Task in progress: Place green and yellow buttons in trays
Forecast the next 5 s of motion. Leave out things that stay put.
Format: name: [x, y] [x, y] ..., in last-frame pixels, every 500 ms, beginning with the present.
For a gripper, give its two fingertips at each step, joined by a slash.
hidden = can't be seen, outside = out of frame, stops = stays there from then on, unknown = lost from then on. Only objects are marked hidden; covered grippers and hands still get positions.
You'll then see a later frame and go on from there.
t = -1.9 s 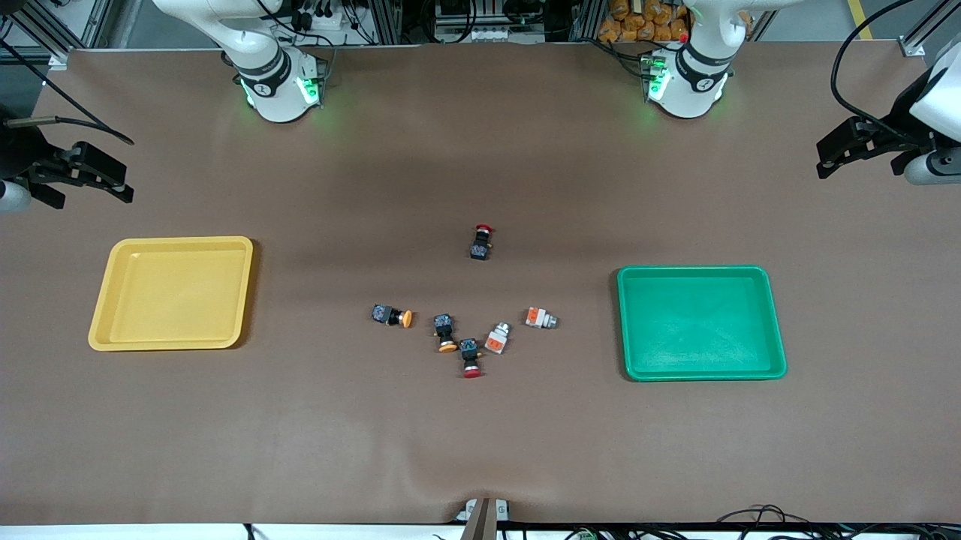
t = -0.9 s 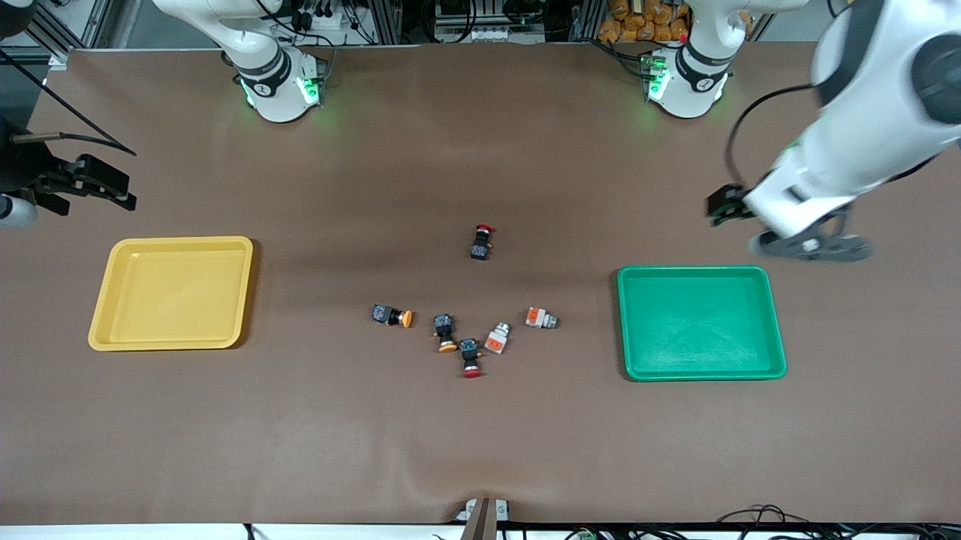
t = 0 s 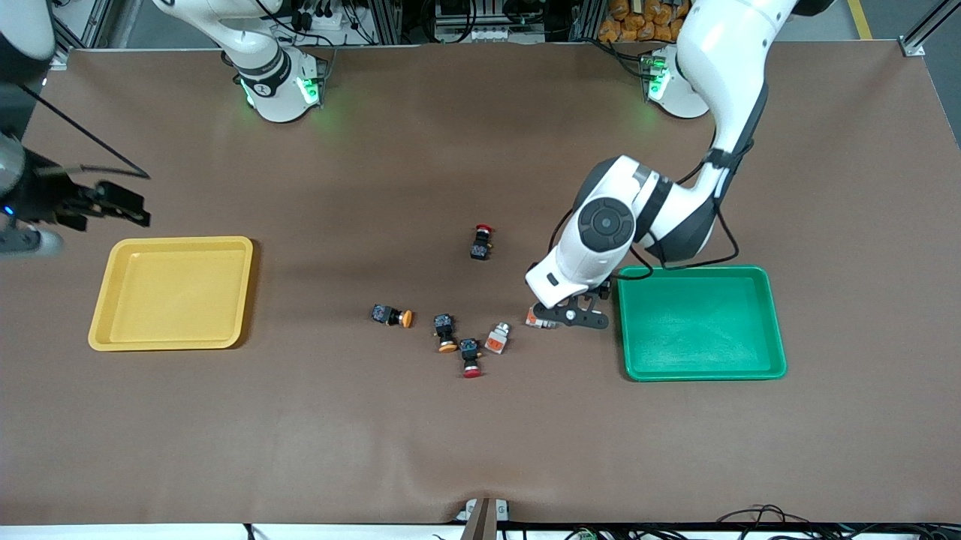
white and orange push button: [542, 318] hidden hidden hidden hidden hidden hidden hidden hidden hidden [724, 333]
robot's left gripper: [540, 288]/[584, 295] [532, 303]/[572, 309] [519, 310]/[558, 317] [518, 320]/[555, 328] [536, 322]/[563, 327] [608, 324]/[640, 325] [683, 332]/[716, 331] [714, 338]/[746, 334] [733, 350]/[780, 344] [686, 348]/[735, 346] [594, 332]/[640, 339]
robot's right gripper: [89, 226]/[147, 221] [114, 246]/[168, 242] [143, 260]/[192, 254] [184, 283]/[229, 285] [260, 296]/[300, 313] [308, 295]/[341, 323] [324, 303]/[351, 335] [360, 299]/[383, 333] [366, 303]/[384, 338] [368, 308]/[385, 342] [382, 295]/[398, 327]

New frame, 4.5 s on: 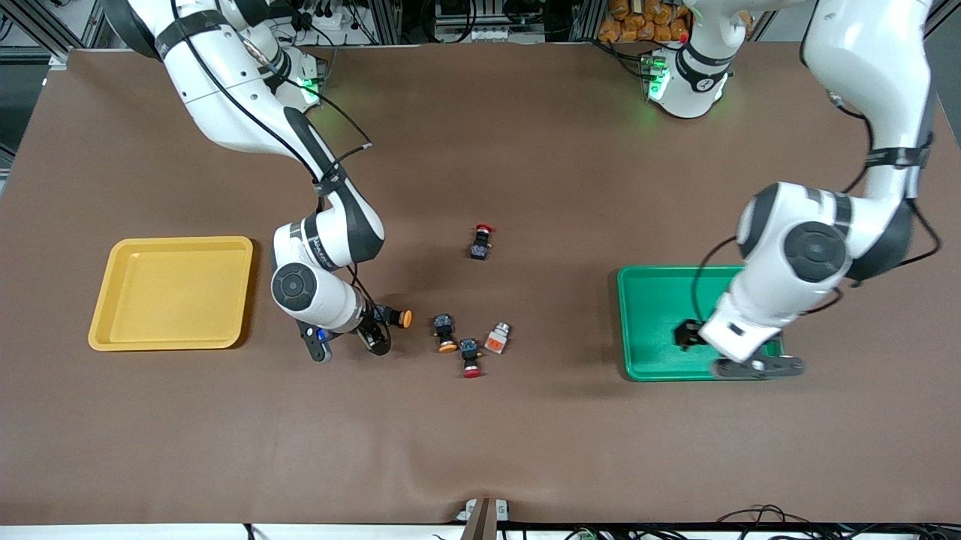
white and orange push button: [497, 337] [497, 337] [497, 337] [497, 337] [497, 337] [497, 337] [502, 338] [529, 344] [557, 349] [589, 353] [657, 340]
black button with yellow cap: [392, 315] [392, 315] [382, 312] [339, 313] [246, 305] [162, 298] [139, 295] [145, 293] [151, 291] stops
robot's left gripper: [684, 347]/[733, 346] [591, 332]/[638, 339] [536, 335]/[579, 348] [497, 330]/[535, 348] [489, 329]/[525, 347] [485, 329]/[521, 346] [481, 329]/[517, 346] [486, 333]/[511, 345] [501, 346]/[517, 353] [580, 349]/[599, 354] [660, 329]/[678, 332]
robot's right gripper: [368, 308]/[385, 342] [382, 295]/[398, 327] [377, 307]/[387, 324] [334, 308]/[345, 323] [234, 304]/[249, 314] [156, 294]/[170, 297] [140, 293]/[154, 290] [134, 294]/[160, 288] [161, 296]/[189, 298] [217, 309]/[246, 304] [292, 317]/[328, 306]

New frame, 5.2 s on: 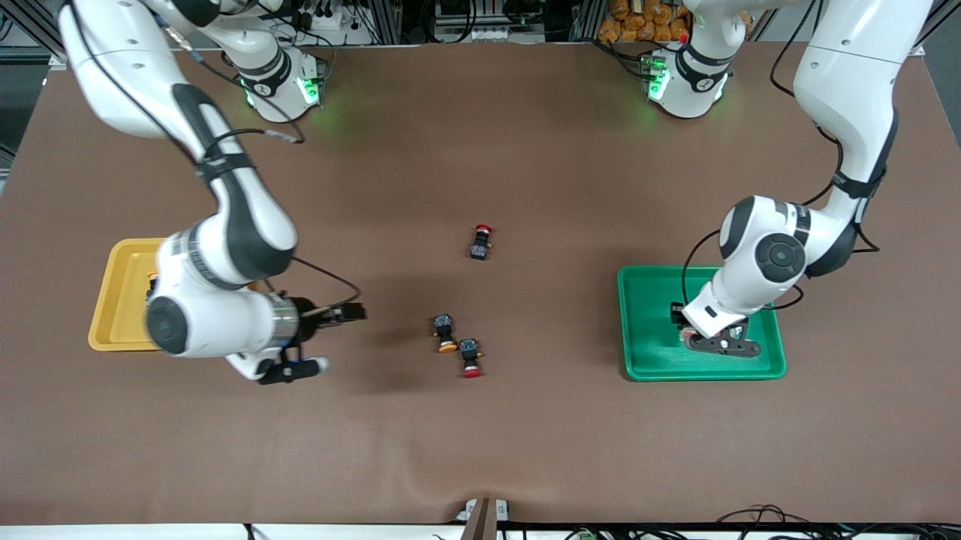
black button with yellow cap: [444, 333] [444, 333] [444, 333] [444, 333] [432, 335] [376, 337] [285, 333] [236, 316] [204, 302] stops
robot's left gripper: [681, 327]/[699, 330] [676, 330]/[710, 336] [709, 310]/[761, 318] [769, 272]/[835, 275] [801, 248]/[868, 247] [818, 226]/[888, 223] [819, 199]/[890, 196] [816, 200]/[886, 196] [803, 186]/[869, 184] stops
robot's right gripper: [328, 323]/[367, 314] [403, 325]/[442, 317] [422, 323]/[460, 318] [423, 329]/[459, 324] [428, 327]/[445, 326] [380, 326]/[398, 327] [274, 325]/[293, 325] [215, 307]/[232, 307] [178, 297]/[193, 295] [191, 293]/[209, 290] [178, 305]/[211, 300]

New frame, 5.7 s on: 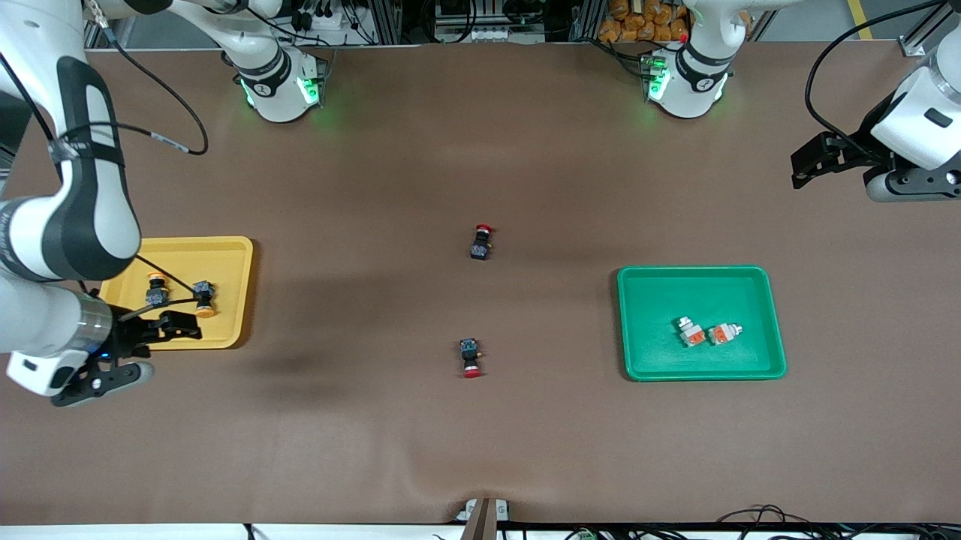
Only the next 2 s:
robot's right gripper: [149, 353]/[196, 335] [94, 345]/[150, 325] [39, 247]/[103, 236] [62, 203]/[121, 203] [62, 203]/[122, 200]

